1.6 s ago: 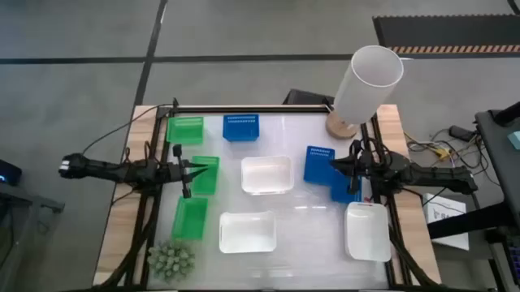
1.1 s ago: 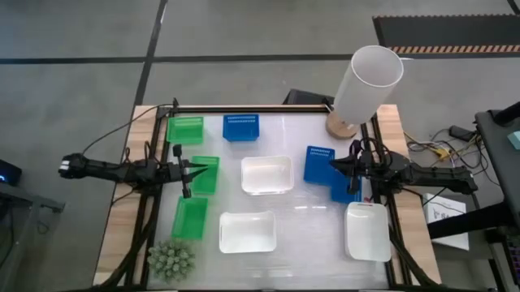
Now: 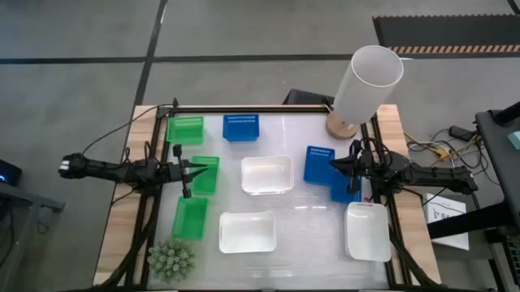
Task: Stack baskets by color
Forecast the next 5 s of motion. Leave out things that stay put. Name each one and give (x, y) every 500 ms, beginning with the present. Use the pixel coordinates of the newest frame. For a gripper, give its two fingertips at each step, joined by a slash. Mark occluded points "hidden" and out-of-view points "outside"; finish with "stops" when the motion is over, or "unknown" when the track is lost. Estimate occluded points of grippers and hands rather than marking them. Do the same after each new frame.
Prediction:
robot's left gripper: (208, 167)/(208, 169) (208, 167)/(208, 169) (208, 167)/(208, 169) (205, 164)/(206, 165) (198, 155)/(198, 157) (204, 158)/(204, 160) (200, 154)/(200, 156) (195, 152)/(195, 153) stops
robot's right gripper: (326, 164)/(326, 164) (326, 164)/(326, 164) (326, 164)/(326, 164) (326, 165)/(326, 165) (329, 165)/(329, 165) (327, 160)/(327, 160) (296, 161)/(296, 161) (288, 183)/(288, 183) (317, 191)/(317, 191) (319, 187)/(319, 179) (314, 186)/(314, 179)

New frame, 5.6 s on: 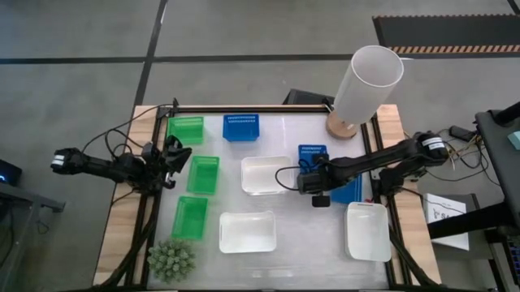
blue plastic basket: (314, 164) (330, 168) (343, 173) (347, 176) (347, 180) stops
robot's left gripper: (194, 151)/(194, 152) (194, 151)/(194, 152) (195, 151)/(195, 152) (195, 150)/(195, 152) (195, 150)/(195, 152) (195, 150)/(195, 152) (194, 150)/(194, 151) (195, 150)/(195, 152) (195, 151)/(195, 152) (203, 154)/(203, 155) (228, 172)/(228, 173)
robot's right gripper: (312, 180)/(312, 180) (328, 187)/(328, 186) (343, 194)/(343, 194) (344, 196)/(345, 193) (338, 188)/(339, 184) (344, 159)/(344, 159) (342, 159)/(342, 159) (341, 157)/(341, 157) (336, 159)/(336, 159) (313, 168)/(313, 168) (311, 176)/(311, 176)

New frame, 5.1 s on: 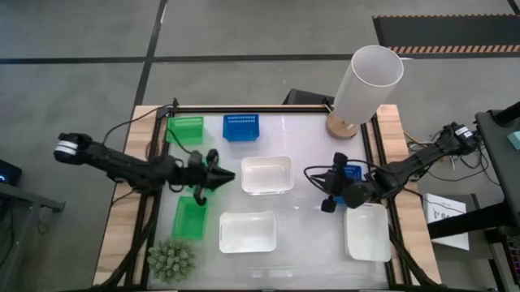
white plastic basket: (367, 232) (367, 232) (367, 232) (367, 232) (365, 232) (360, 232) (352, 225) (330, 201) (298, 171) (278, 162) (272, 166)
robot's left gripper: (235, 175)/(234, 176) (240, 178)/(239, 180) (233, 173)/(233, 175) (224, 170)/(224, 172) (224, 170)/(224, 172) (225, 171)/(225, 173) (226, 171)/(225, 173) (226, 172)/(225, 173) (225, 172)/(225, 173) stops
robot's right gripper: (311, 177)/(311, 177) (322, 217)/(322, 217) (349, 219)/(349, 219) (345, 229)/(352, 222) (342, 230)/(345, 227) (342, 233)/(342, 232) (330, 244)/(330, 244) (315, 217)/(315, 217) (291, 193)/(291, 193) (273, 182)/(273, 181) (270, 186)/(269, 185)

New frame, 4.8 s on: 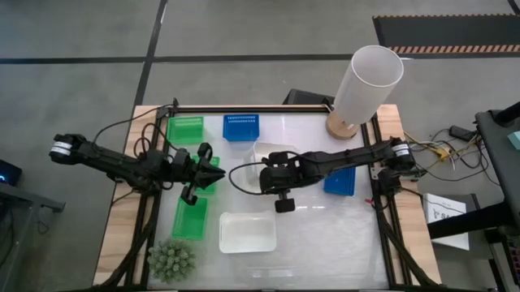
robot's left gripper: (223, 171)/(222, 173) (221, 170)/(220, 172) (221, 171)/(220, 173) (238, 176)/(238, 178) (260, 193)/(260, 195) (271, 199)/(270, 203) (270, 182)/(269, 192) (268, 185)/(267, 191) (271, 187)/(271, 187) (272, 191)/(272, 195) (270, 184)/(268, 193)
robot's right gripper: (271, 184)/(271, 184) (269, 188)/(268, 183) (274, 190)/(274, 181) (286, 203)/(286, 195) (299, 195)/(299, 188) (313, 188)/(313, 182) stops

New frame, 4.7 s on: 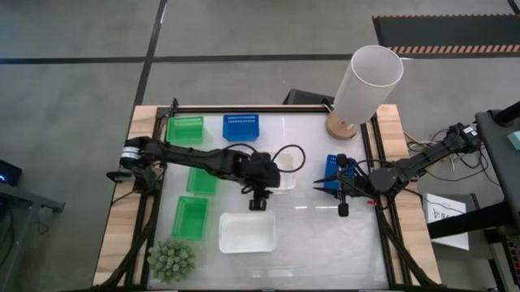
robot's left gripper: (274, 184)/(273, 193) (270, 183)/(269, 192) (269, 186)/(269, 187) (276, 184)/(276, 184) (275, 184)/(275, 184) (272, 188)/(272, 188) (271, 187)/(271, 187) (270, 187)/(270, 187) (271, 184)/(271, 190) (262, 186)/(262, 193) (249, 180)/(250, 187)
robot's right gripper: (314, 187)/(314, 183) (315, 187)/(315, 183) (315, 187)/(315, 183) (315, 187)/(315, 183) (316, 189)/(316, 185) (316, 189)/(316, 185) (316, 189)/(316, 185) (316, 189)/(316, 185) (316, 189)/(316, 185) (313, 190)/(313, 187) (295, 184)/(295, 183)

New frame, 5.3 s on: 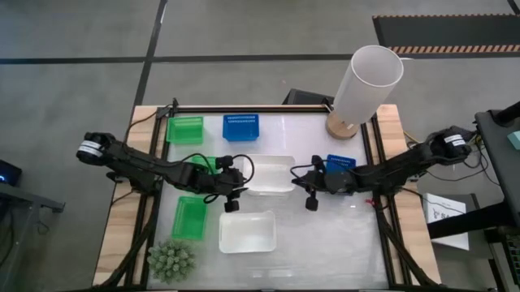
green plastic basket: (203, 175) (203, 175) (203, 175) (203, 175) (204, 172) (206, 159) (203, 145) (189, 127) stops
robot's left gripper: (247, 180)/(248, 187) (246, 180)/(248, 187) (211, 175)/(216, 178) (215, 178)/(221, 182) (217, 177)/(218, 178) (209, 171)/(209, 171) (200, 153)/(200, 153) (189, 137)/(189, 137) (188, 129)/(188, 129) (187, 129)/(187, 131) (187, 130)/(187, 134)
robot's right gripper: (291, 181)/(291, 181) (291, 172)/(291, 172) (301, 164)/(301, 164) (305, 164)/(305, 164) stops

